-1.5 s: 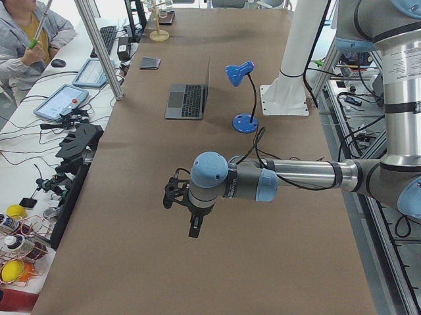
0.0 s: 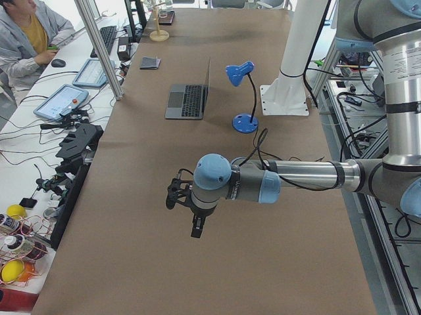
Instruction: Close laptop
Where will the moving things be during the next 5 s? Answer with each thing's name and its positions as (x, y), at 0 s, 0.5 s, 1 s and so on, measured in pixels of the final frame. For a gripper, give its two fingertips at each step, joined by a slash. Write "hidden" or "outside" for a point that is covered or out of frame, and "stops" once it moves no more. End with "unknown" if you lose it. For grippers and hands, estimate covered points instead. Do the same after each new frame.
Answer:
left gripper: (195, 238)/(197, 235) (198, 203)/(199, 201) (202, 169)/(202, 167) (207, 136)/(207, 134) (220, 108)/(220, 106) (219, 103)/(219, 101) (219, 98)/(219, 96) (215, 95)/(215, 93) (209, 95)/(209, 93) (196, 97)/(196, 95) (180, 100)/(180, 98)
right gripper: outside outside outside (207, 25)/(207, 24) (213, 41)/(213, 39) (213, 46)/(213, 45) (213, 52)/(213, 51) (208, 55)/(208, 54) (199, 57)/(199, 56) (188, 63)/(188, 62) (177, 71)/(177, 70)

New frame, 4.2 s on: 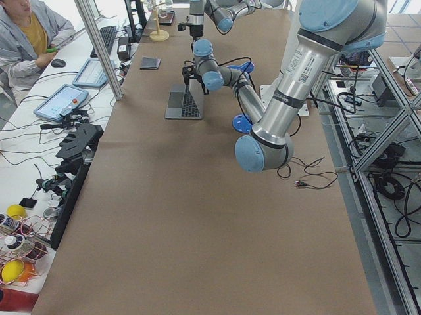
left gripper: (207, 94)/(207, 93) (190, 98)/(190, 96) (177, 103)/(177, 101) (172, 111)/(172, 109) (171, 113)/(171, 111) (168, 142)/(169, 140) (165, 171)/(167, 169) (177, 216)/(179, 214) (183, 234)/(185, 232) (184, 240)/(187, 238) (184, 239)/(187, 236)
right gripper: (196, 58)/(196, 56) (185, 66)/(185, 64) (176, 74)/(176, 73) (173, 82)/(173, 81) (175, 80)/(175, 79) (184, 54)/(184, 53) (192, 29)/(192, 27) (203, 16)/(203, 15) stops

